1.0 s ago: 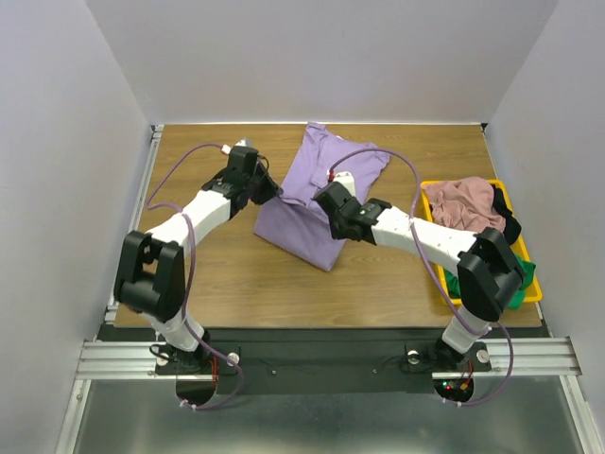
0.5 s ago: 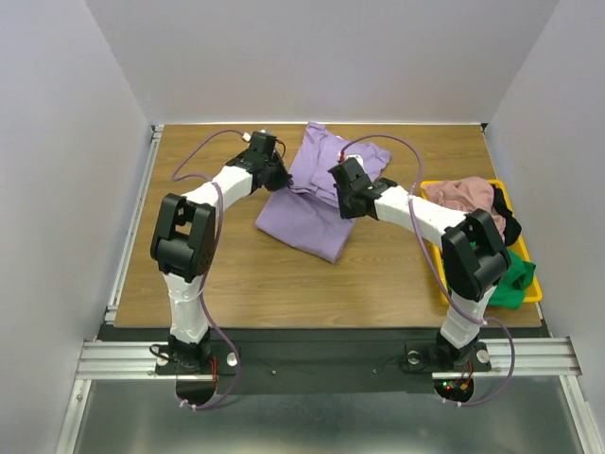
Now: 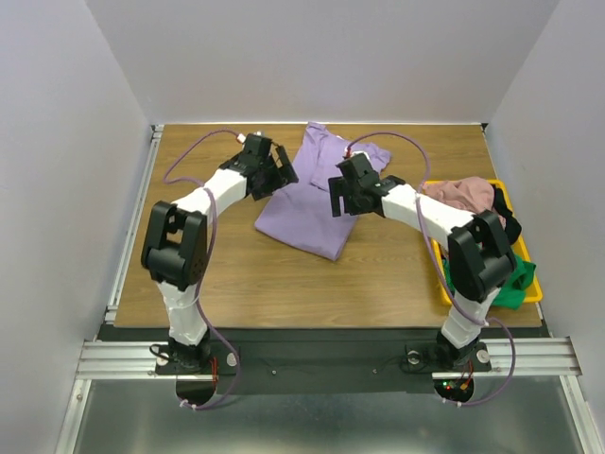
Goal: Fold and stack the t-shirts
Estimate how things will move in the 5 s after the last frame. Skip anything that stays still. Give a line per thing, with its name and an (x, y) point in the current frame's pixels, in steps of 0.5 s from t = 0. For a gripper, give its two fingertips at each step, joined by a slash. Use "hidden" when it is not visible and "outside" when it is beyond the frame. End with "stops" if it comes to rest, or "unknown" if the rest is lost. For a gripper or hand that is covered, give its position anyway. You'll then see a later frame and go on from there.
purple t-shirt: (320, 192) (320, 192) (319, 193) (315, 202) (305, 234) (310, 221) (319, 215) (319, 213) (319, 211) (316, 209) (314, 205)
robot's left gripper: (272, 194)/(297, 181) (255, 239)/(280, 225) (270, 230)/(276, 227) (262, 250)/(262, 250) (243, 256)/(243, 255) (264, 203)/(264, 203) (294, 169)/(294, 169) (294, 172)/(319, 161) (265, 181)/(294, 175) (237, 197)/(265, 187) (246, 194)/(273, 187)
robot's right gripper: (337, 210)/(365, 206) (303, 261)/(327, 247) (316, 269)/(335, 258) (322, 281)/(322, 281) (312, 301)/(312, 301) (343, 243)/(343, 243) (367, 210)/(367, 210) (365, 202)/(394, 206) (358, 220)/(386, 227) (337, 205)/(362, 211) (332, 188)/(357, 191)

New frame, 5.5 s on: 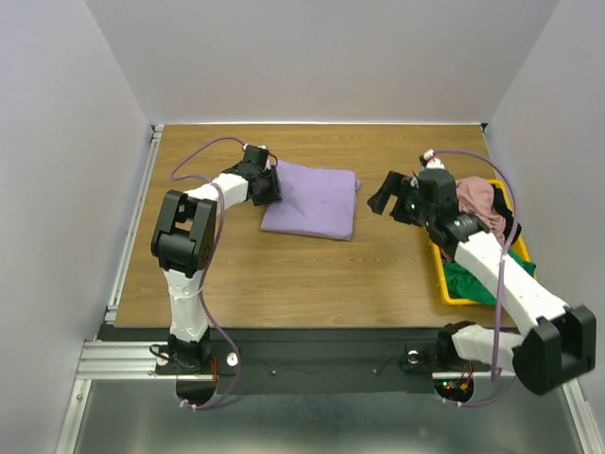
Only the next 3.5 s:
purple t-shirt: (311, 201) (286, 189) (228, 175) (209, 170) (189, 165) stops
robot's left gripper: (271, 202)/(282, 199) (250, 183)/(250, 183) (196, 165)/(196, 165) (186, 161)/(186, 161) (156, 159)/(163, 156) (147, 152)/(173, 137) (232, 202)/(263, 189) (225, 229)/(252, 212)
robot's right gripper: (369, 201)/(396, 209) (376, 216)/(403, 225) (376, 220)/(404, 229) (377, 220)/(406, 228) (381, 219)/(410, 228) (385, 217)/(414, 226) (394, 205)/(424, 217) (398, 208)/(427, 222)

